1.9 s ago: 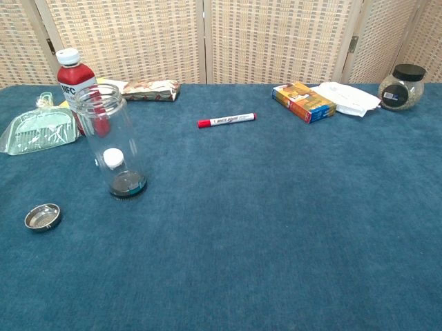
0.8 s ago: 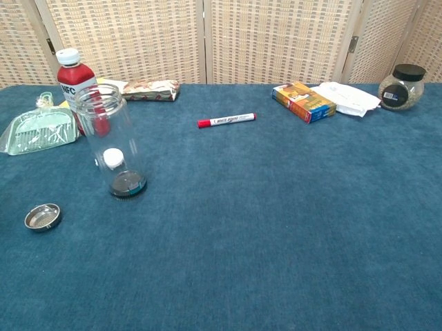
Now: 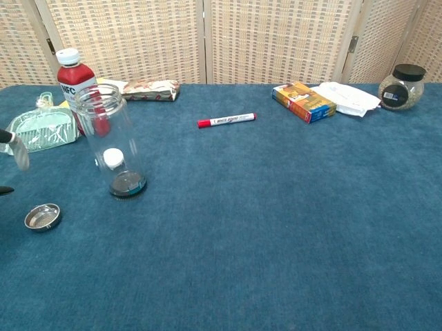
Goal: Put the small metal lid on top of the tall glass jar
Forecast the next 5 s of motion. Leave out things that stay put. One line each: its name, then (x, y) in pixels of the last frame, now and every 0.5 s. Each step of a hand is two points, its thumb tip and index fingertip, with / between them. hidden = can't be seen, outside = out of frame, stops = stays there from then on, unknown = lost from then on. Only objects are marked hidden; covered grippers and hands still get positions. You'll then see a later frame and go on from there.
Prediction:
small metal strainer lid: (43, 217) (43, 217) (43, 217) (43, 217) (38, 209) (26, 180) (13, 116) (38, 71) (71, 70) (93, 85) (97, 97)
left robot hand: (13, 190)/(25, 170) (33, 210)/(43, 192) (43, 213)/(46, 202) (46, 212)/(46, 207) (38, 203)/(37, 201) (22, 173)/(20, 170) (9, 104)/(7, 101) (33, 58)/(32, 55) (67, 57)/(67, 54) (88, 71)/(89, 69) (85, 75)/(97, 75)

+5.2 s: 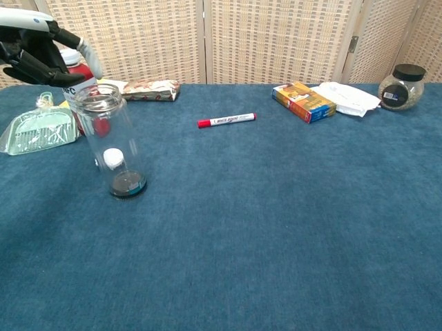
left robot hand: (84, 77)/(99, 77) (64, 56)/(88, 49) (0, 74)/(21, 66) (0, 84)/(5, 73) (14, 83)/(35, 77) (37, 80)/(77, 80) (57, 86)/(97, 88) (60, 101)/(96, 101) (58, 108)/(92, 107) (58, 113)/(92, 114) (59, 114)/(94, 116)

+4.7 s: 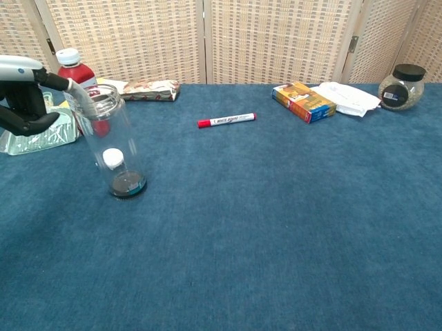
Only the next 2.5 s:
left robot hand: (59, 114)/(93, 117) (59, 113)/(94, 116) (57, 106)/(92, 109) (51, 94)/(87, 98) (0, 61)/(39, 56) outside

